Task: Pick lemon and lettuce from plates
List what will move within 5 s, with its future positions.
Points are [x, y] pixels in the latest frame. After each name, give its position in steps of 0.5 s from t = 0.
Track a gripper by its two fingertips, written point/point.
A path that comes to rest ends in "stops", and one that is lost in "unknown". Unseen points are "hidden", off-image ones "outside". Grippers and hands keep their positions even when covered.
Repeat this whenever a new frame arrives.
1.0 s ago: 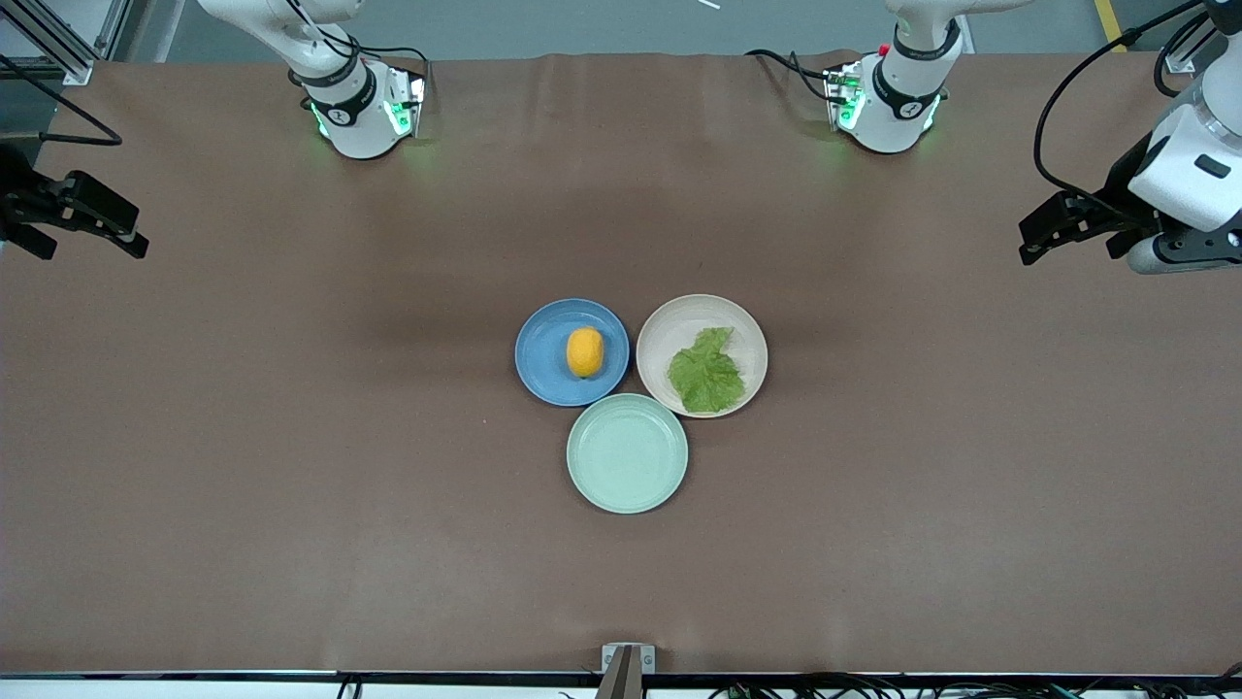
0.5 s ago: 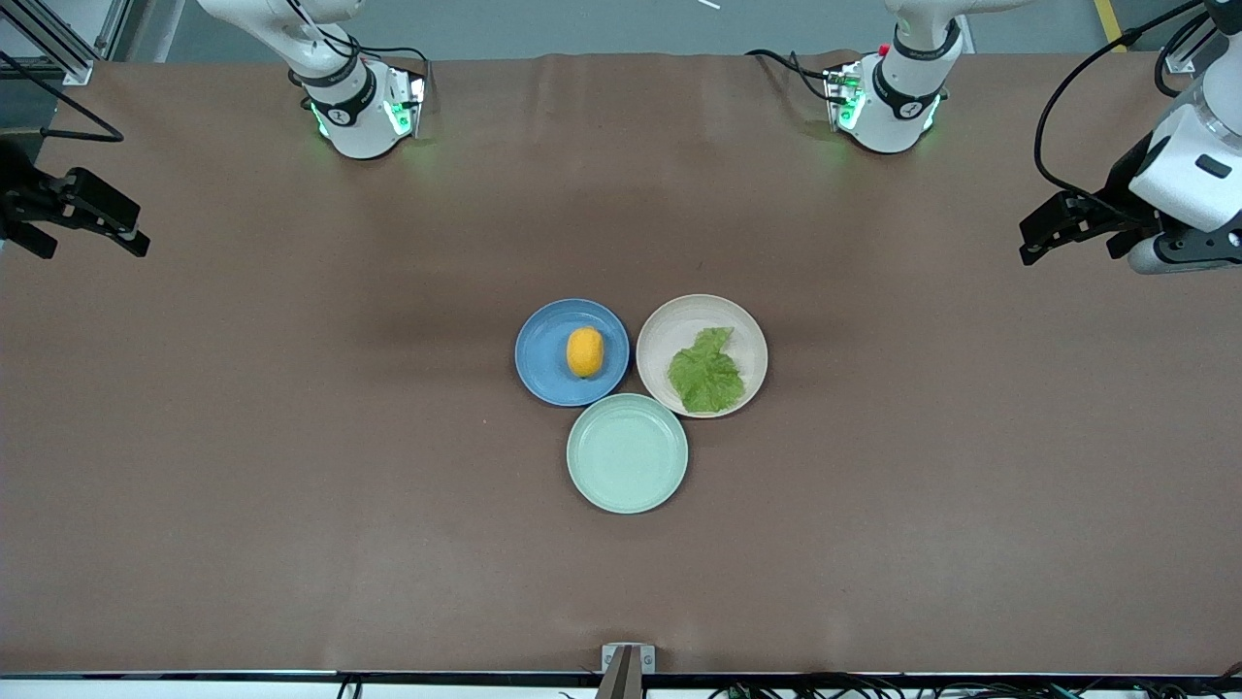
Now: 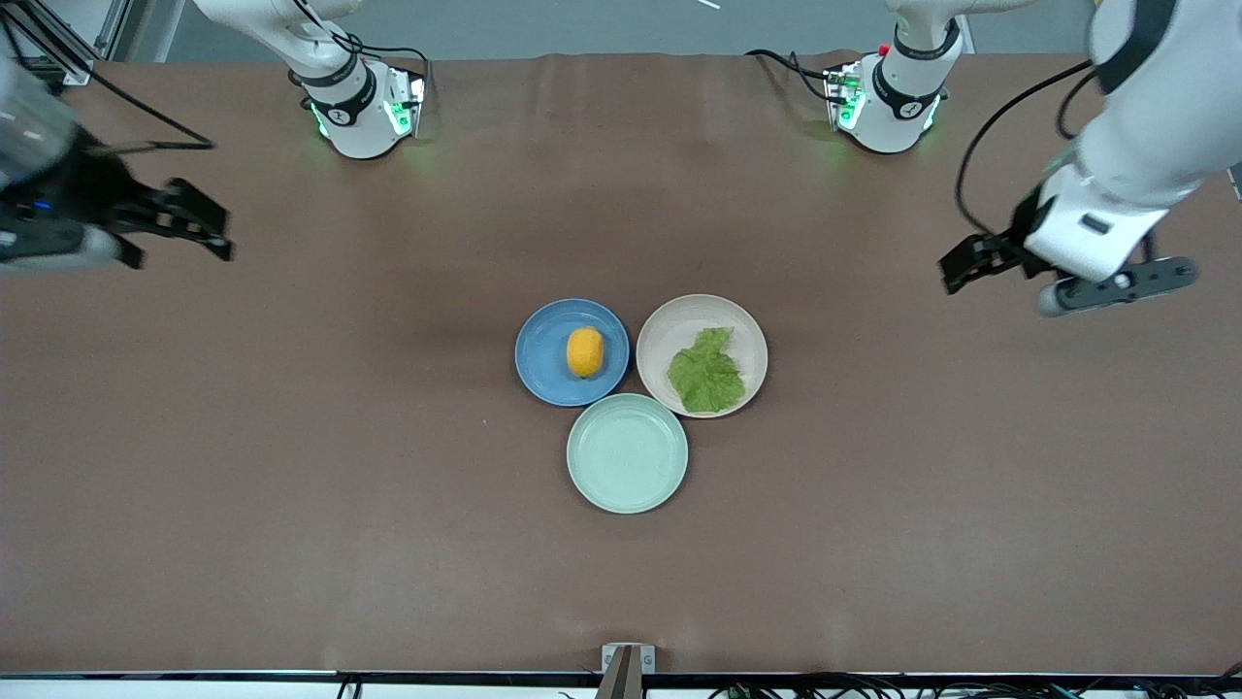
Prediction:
yellow lemon: [584, 351] [584, 351] [584, 351] [584, 351] [584, 352] [584, 355] [584, 357] [470, 361] [329, 364] [271, 378] [274, 376]
green lettuce leaf: [706, 373] [706, 373] [706, 373] [706, 373] [707, 373] [708, 375] [730, 386] [819, 402] [882, 401] [912, 400] [912, 406]
robot's left gripper: [952, 287]/[1024, 272] [819, 352]/[865, 317] [743, 370]/[764, 325] [720, 379]/[727, 337] [716, 378]/[720, 349] [722, 374]/[722, 372] [747, 382]/[747, 380] [838, 400]/[839, 398] [919, 403]/[920, 400] [931, 402]/[932, 399] [934, 417]/[943, 394]
robot's right gripper: [140, 260]/[222, 253] [379, 289]/[451, 276] [526, 318]/[585, 309] [559, 345]/[612, 340] [555, 351]/[606, 348] [559, 356]/[607, 353] [566, 358]/[599, 356] [458, 346]/[495, 348] [269, 374]/[305, 367] [263, 379]/[295, 372] [255, 381]/[294, 372]

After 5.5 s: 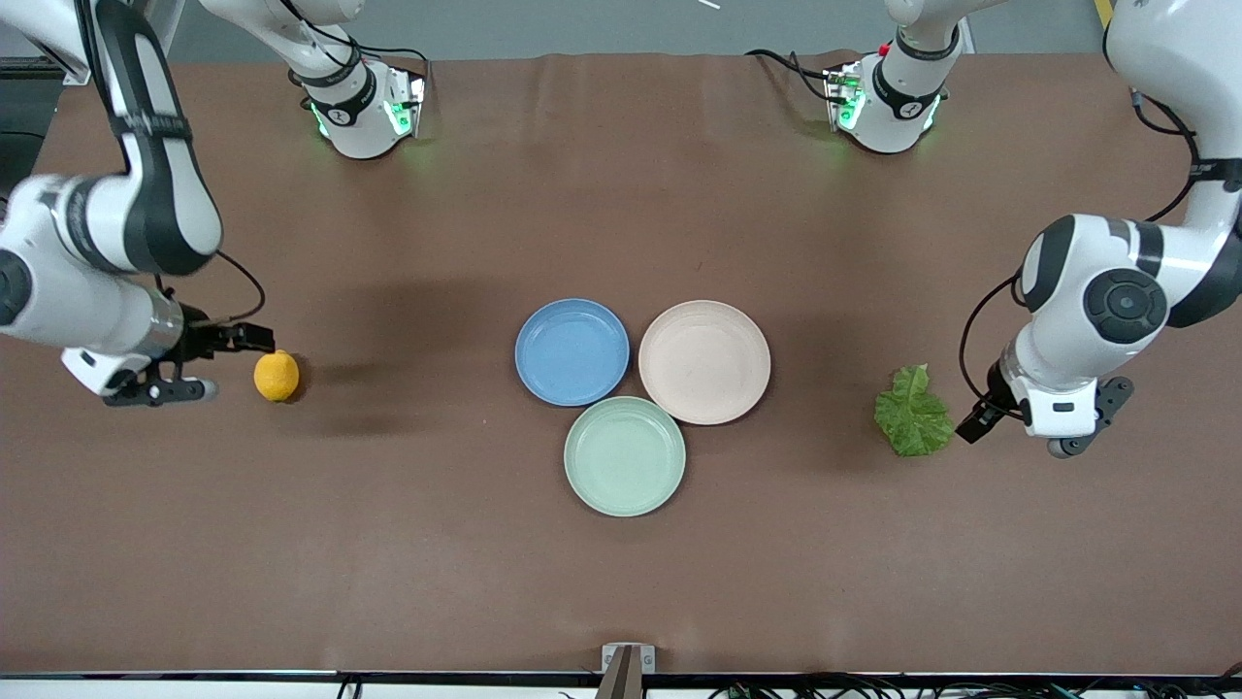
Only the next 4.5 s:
robot's left gripper: [966, 431]/[1000, 389] [1003, 428]/[1055, 391] [1042, 380]/[1111, 350] [1060, 312]/[1140, 287] [1087, 252]/[1172, 240] [1058, 227]/[1141, 219] [1048, 225]/[1131, 219] stops
robot's right gripper: [213, 354]/[269, 349] [156, 295]/[226, 291] [115, 295]/[193, 291] [97, 285]/[178, 281] [79, 270]/[161, 269] [72, 268]/[154, 267] [72, 263]/[154, 263] [59, 254]/[142, 254] stops

